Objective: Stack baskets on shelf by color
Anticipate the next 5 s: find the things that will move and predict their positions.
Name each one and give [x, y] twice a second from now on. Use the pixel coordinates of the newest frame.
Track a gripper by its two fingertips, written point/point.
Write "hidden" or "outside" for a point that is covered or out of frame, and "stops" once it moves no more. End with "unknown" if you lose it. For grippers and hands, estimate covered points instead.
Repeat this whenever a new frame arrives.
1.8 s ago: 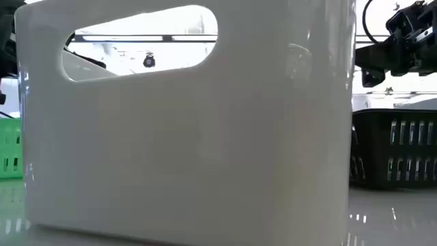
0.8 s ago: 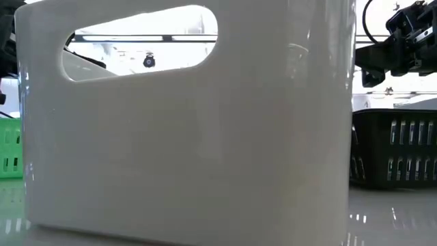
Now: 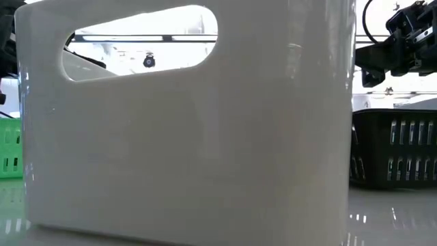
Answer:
black slotted basket: [397, 148] [397, 148] [397, 148] [397, 148] [397, 148] [397, 148] [397, 148] [397, 148] [397, 148] [374, 109] hidden
robot's right gripper: [346, 63]/[346, 63] [346, 63]/[346, 63] [346, 63]/[346, 63] [346, 32]/[346, 32] outside [331, 25]/[331, 25] [349, 73]/[343, 75] outside/[392, 73] outside/[406, 135] [397, 116]/[396, 116] [289, 41]/[289, 41]

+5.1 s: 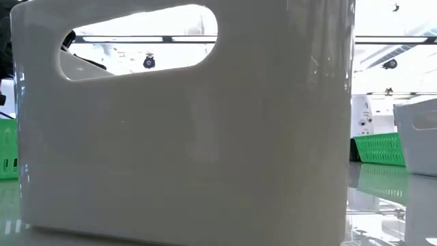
robot's left gripper: [114, 71]/[114, 71] [114, 71]/[114, 71] [114, 71]/[114, 71] [114, 71]/[114, 71] [114, 71]/[114, 71] [114, 71]/[114, 71] [114, 70]/[114, 70] outside outside [244, 1]/outside outside
robot's right gripper: [279, 51]/[279, 51] [281, 108]/[281, 108] [288, 118]/[288, 118] [288, 115]/[287, 114] [284, 107]/[282, 106] [276, 73]/[272, 76] [371, 54]/[365, 55] [404, 5]/[398, 7] [407, 9]/[401, 11] outside/[431, 29] outside/[430, 22]

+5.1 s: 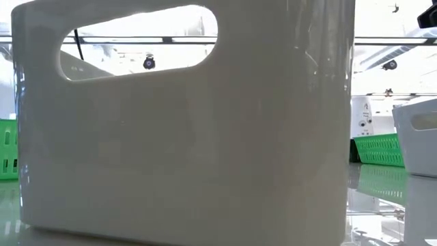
white bin with handles: [184, 119] [200, 118] [228, 125] [251, 72] [246, 39] [228, 88] [230, 119] [234, 125] [237, 125] stops
robot's left gripper: outside [210, 68]/[189, 36] [229, 77]/[229, 76] outside outside [234, 62]/[234, 62] [234, 90]/[234, 90] [238, 98]/[238, 98] [240, 95]/[240, 96] [236, 90]/[237, 91] [202, 40]/[202, 38]
robot's right gripper: outside/[430, 21] [421, 9]/[415, 11] [414, 14]/[409, 16] [404, 61]/[399, 61] [396, 77]/[391, 77] [398, 59]/[393, 58] [398, 58]/[393, 58] [398, 58]/[393, 58] [398, 58]/[393, 57] [398, 57]/[393, 57] [397, 48]/[393, 49]

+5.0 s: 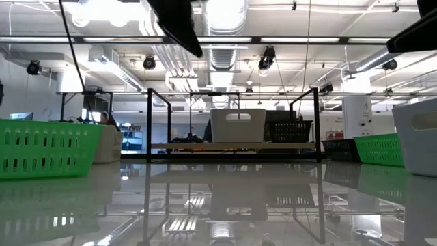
green slotted basket: [44, 149] [44, 149] [44, 149] [44, 149] [52, 139] [169, 68] [188, 92] [179, 115] [183, 129] stops
robot's left gripper: [202, 40]/[202, 38] [97, 9]/[77, 3] [5, 76]/outside outside [16, 101]/[13, 101] [209, 24]/[209, 24] [211, 72]/[211, 72] [199, 100]/[199, 101] [201, 115]/[201, 115] [203, 113]/[203, 115] [206, 76]/[207, 77]
robot's right gripper: [397, 48]/[393, 49] [384, 51]/[380, 52] [343, 64]/[342, 64] [340, 64]/[338, 64] [339, 64]/[338, 63] [339, 64]/[338, 63] [339, 64]/[338, 63] [339, 64]/[338, 64] [339, 64]/[338, 64] [339, 65]/[338, 64] [346, 72]/[344, 71]

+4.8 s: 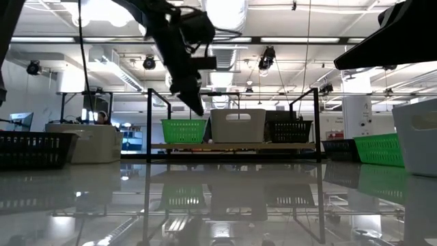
white bin with handles: [425, 137] [425, 137] [425, 137] [425, 137] [425, 137] [425, 137] [425, 137] [412, 137] [339, 94] [253, 48] [230, 74]
robot's left gripper: [206, 97]/[206, 100] [209, 43]/[209, 41] [237, 13]/[236, 7] [260, 53]/[262, 50] [257, 59]/[258, 58] [260, 24]/[261, 17] [255, 33]/[256, 27] [253, 38]/[254, 32] [231, 13]/[227, 5] [204, 10]/[200, 4] [203, 12]/[200, 4]
robot's right gripper: [339, 65]/[338, 64] [356, 32]/[352, 33] outside outside outside outside outside outside [404, 50]/[403, 50] outside [241, 59]/[241, 59]

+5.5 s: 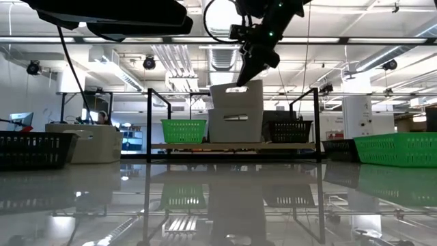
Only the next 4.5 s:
white bin with handles: [237, 98] [236, 100] [238, 110] [238, 118] stops
green slotted basket: [400, 150] [400, 150] [400, 150] [400, 150] [400, 150] [400, 150] [400, 150] [400, 150] [400, 149] [378, 149]
robot's left gripper: [203, 11]/[200, 3] [203, 11]/[200, 4] [204, 12]/[202, 4] [205, 12]/[202, 4] [201, 8]/outside [115, 16]/[108, 12] [96, 64]/[92, 62] [221, 14]/[223, 5] [250, 5]/outside [249, 5]/outside
robot's right gripper: [242, 74]/[242, 74] [241, 75]/[241, 75] [244, 73]/[244, 73] [242, 89]/[242, 89] [257, 61]/[257, 61] [385, 73]/[385, 73] [398, 70]/[398, 70] [416, 101]/[411, 99] [410, 126]/[406, 124] [385, 136]/[384, 136]

